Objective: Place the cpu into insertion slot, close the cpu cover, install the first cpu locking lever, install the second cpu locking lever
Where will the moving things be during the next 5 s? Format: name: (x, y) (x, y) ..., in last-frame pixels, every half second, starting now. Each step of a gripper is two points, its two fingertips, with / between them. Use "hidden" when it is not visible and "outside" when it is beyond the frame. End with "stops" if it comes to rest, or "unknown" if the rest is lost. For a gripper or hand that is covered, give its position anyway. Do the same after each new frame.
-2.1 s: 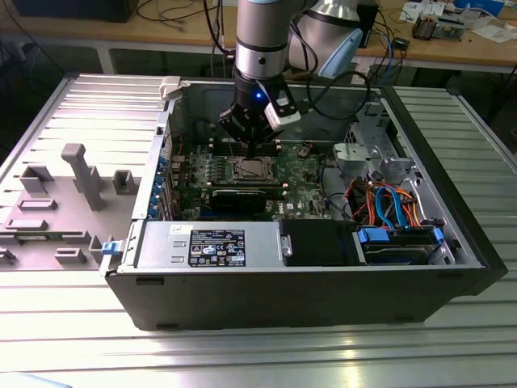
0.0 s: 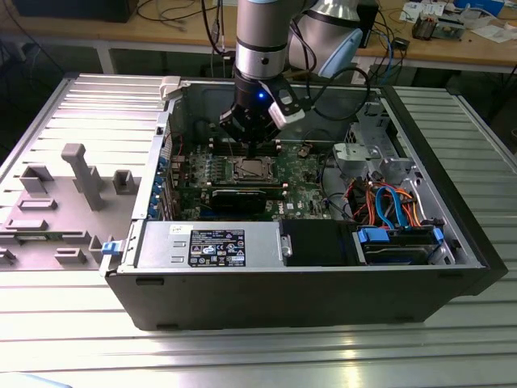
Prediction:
gripper: (252, 157)/(251, 157) (252, 157)/(251, 157) (252, 157)/(251, 157) (251, 153)/(250, 153) (244, 153)/(244, 153) (243, 149)/(242, 149) (239, 148)/(239, 148) (234, 147)/(233, 147) (230, 146)/(230, 146) (226, 144)/(225, 144) (222, 141)/(222, 141)

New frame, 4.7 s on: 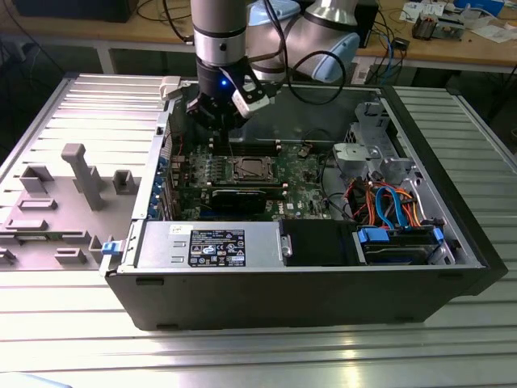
thin metal CPU locking lever: (230, 145) (234, 145) (238, 145) (243, 146) (248, 149) stops
gripper: (223, 143)/(223, 143) (222, 139)/(222, 139) (229, 136)/(229, 136) (237, 137)/(237, 137) (237, 139)/(237, 139) (238, 143)/(237, 143) (240, 146)/(239, 146) (241, 148)/(240, 148) (241, 150)/(241, 150) (242, 151)/(242, 151) (244, 153)/(244, 153)

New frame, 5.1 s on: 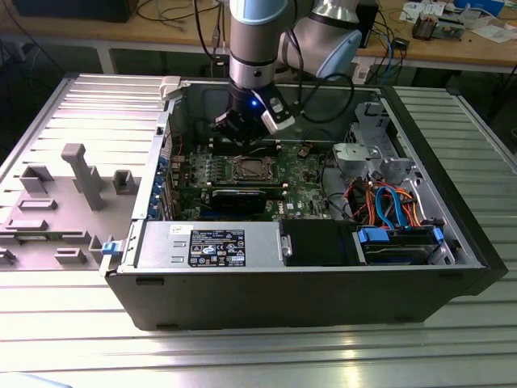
gripper: (245, 153)/(245, 153) (250, 155)/(250, 155) (255, 156)/(254, 156) (258, 157)/(258, 157) (262, 157)/(261, 157) (263, 157)/(263, 157) (264, 154)/(263, 154) (264, 153)/(264, 153) (264, 157)/(264, 157) (265, 160)/(264, 160) (265, 164)/(265, 164)

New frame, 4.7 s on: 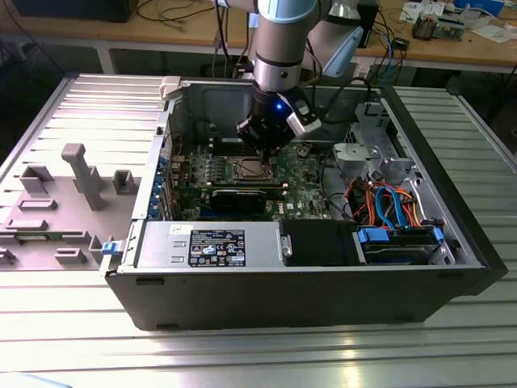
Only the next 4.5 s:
gripper: (265, 162)/(264, 162) (265, 166)/(265, 166) (265, 165)/(265, 165) (266, 161)/(266, 161) (266, 161)/(266, 161) (266, 161)/(266, 161) (266, 163)/(266, 164) (267, 167)/(266, 167) (267, 170)/(266, 170) (267, 173)/(267, 173)

